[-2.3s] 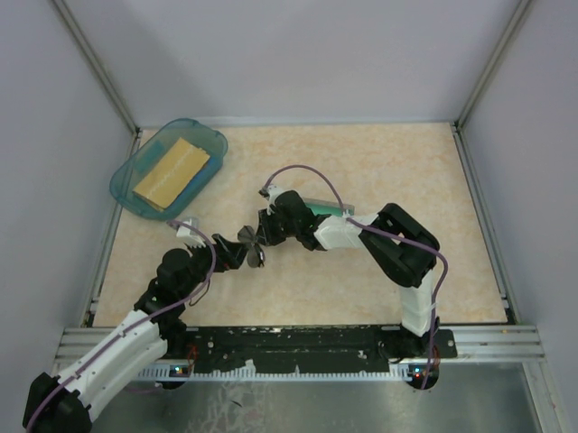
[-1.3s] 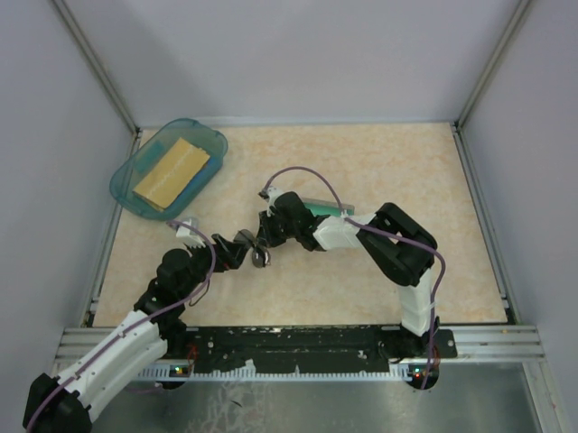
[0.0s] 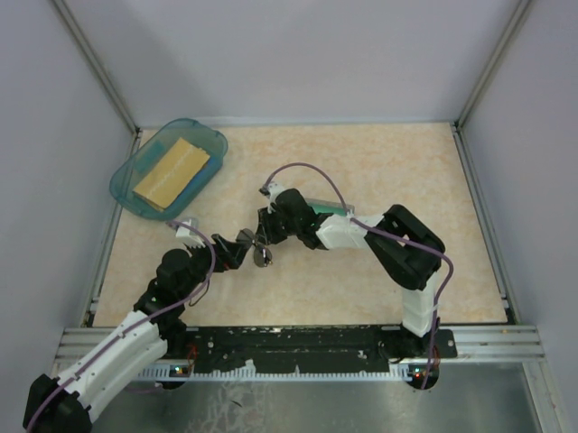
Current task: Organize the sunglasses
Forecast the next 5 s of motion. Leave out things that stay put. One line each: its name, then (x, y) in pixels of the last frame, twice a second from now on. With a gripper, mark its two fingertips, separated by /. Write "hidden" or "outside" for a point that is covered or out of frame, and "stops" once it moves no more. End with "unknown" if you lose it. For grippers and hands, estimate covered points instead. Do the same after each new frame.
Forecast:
dark aviator sunglasses: (255, 248) (254, 248) (254, 248) (254, 248) (254, 247) (255, 246) (255, 246) (257, 246) (262, 246) (271, 241) (296, 229)
robot's left gripper: (227, 245)/(248, 243) (227, 245)/(248, 243) (226, 245)/(248, 243) (226, 245)/(247, 243) (225, 244)/(247, 243) (223, 243)/(244, 242) (222, 244)/(243, 243) (219, 242)/(240, 241) stops
robot's right gripper: (254, 239)/(259, 237) (251, 239)/(256, 236) (253, 242)/(256, 240) (252, 242)/(254, 241) (252, 241)/(253, 241) (253, 240)/(253, 240) (252, 241)/(253, 240) (252, 241)/(253, 241) (256, 242)/(257, 242) (269, 236)/(270, 235) (293, 222)/(293, 221)

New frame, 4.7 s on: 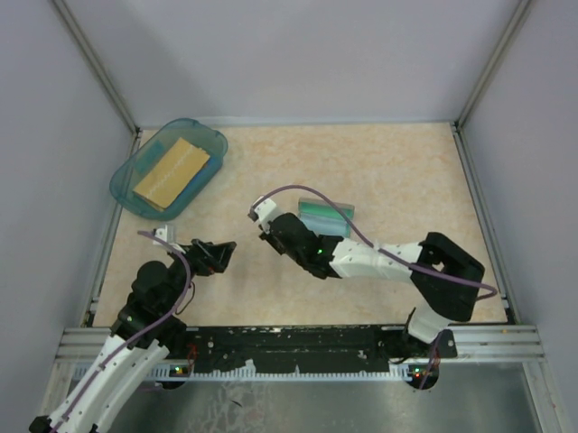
dark aviator sunglasses: (275, 238) (300, 224) (313, 210) (318, 204) (321, 202) (322, 202) (323, 202) (325, 202) (326, 206) (324, 219) (324, 222)
robot's left gripper: (212, 244)/(234, 243) (219, 243)/(240, 243) (237, 242)/(257, 242) (271, 247)/(291, 251) (298, 236)/(317, 239) (301, 236)/(320, 239) (297, 229)/(317, 230) (303, 220)/(322, 221) (281, 230)/(300, 231) (266, 224)/(285, 227) (259, 226)/(280, 228)
robot's right gripper: (273, 229)/(273, 229) (305, 216)/(305, 216) (312, 213)/(312, 212) (317, 211)/(317, 211) (320, 208)/(321, 208) (322, 209)/(323, 208) (323, 208)/(323, 208) (323, 208)/(323, 208) (325, 213)/(325, 212) (322, 222)/(322, 222) (320, 221)/(321, 221)

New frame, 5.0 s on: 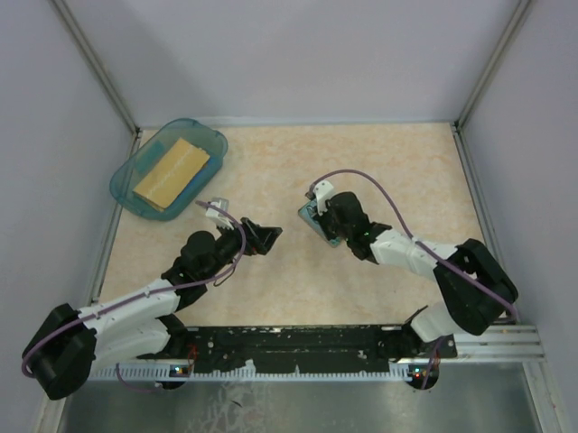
robot's right gripper: (320, 221)/(321, 220) (320, 220)/(320, 220) (318, 219)/(318, 219) (317, 221)/(318, 221) (317, 222)/(318, 222) (316, 221)/(319, 218) (317, 218)/(325, 213) (321, 204)/(334, 197) (339, 227)/(368, 222) (347, 243)/(379, 240) (346, 236)/(378, 236)

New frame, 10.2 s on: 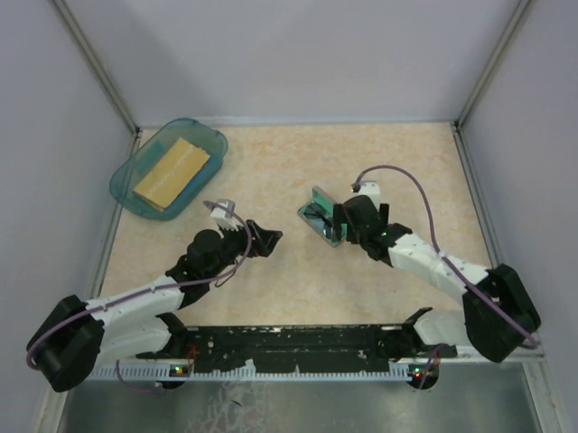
robot's left gripper: (259, 230)/(281, 233) (277, 226)/(300, 230) (285, 226)/(310, 235) (289, 223)/(311, 240) (298, 225)/(317, 244) (303, 223)/(322, 242) (306, 221)/(325, 239) stops
robot's right gripper: (339, 229)/(370, 229) (352, 199)/(384, 203) (350, 198)/(382, 200) (347, 196)/(378, 197) (345, 196)/(376, 197) (344, 195)/(375, 196) (340, 200)/(370, 199) (335, 200)/(365, 199) (333, 203)/(363, 203) (331, 206)/(360, 206) (330, 206)/(360, 207)

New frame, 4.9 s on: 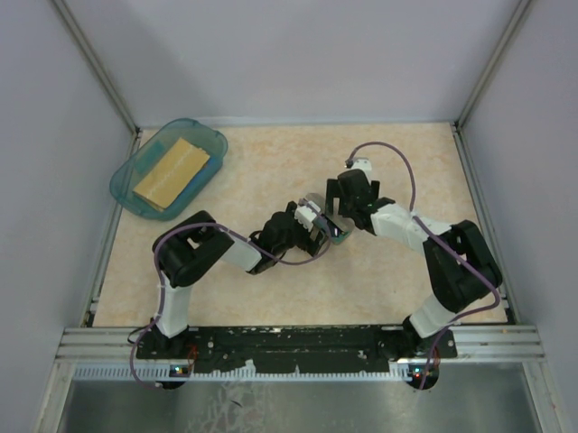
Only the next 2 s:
robot's left gripper: (308, 220)/(327, 238) (309, 219)/(328, 237) (276, 230)/(300, 243) (230, 237)/(257, 238) (216, 245)/(242, 242)
robot's right gripper: (331, 206)/(360, 207) (329, 218)/(359, 218) (349, 196)/(379, 201) (380, 207)/(410, 219) (390, 211)/(419, 225)

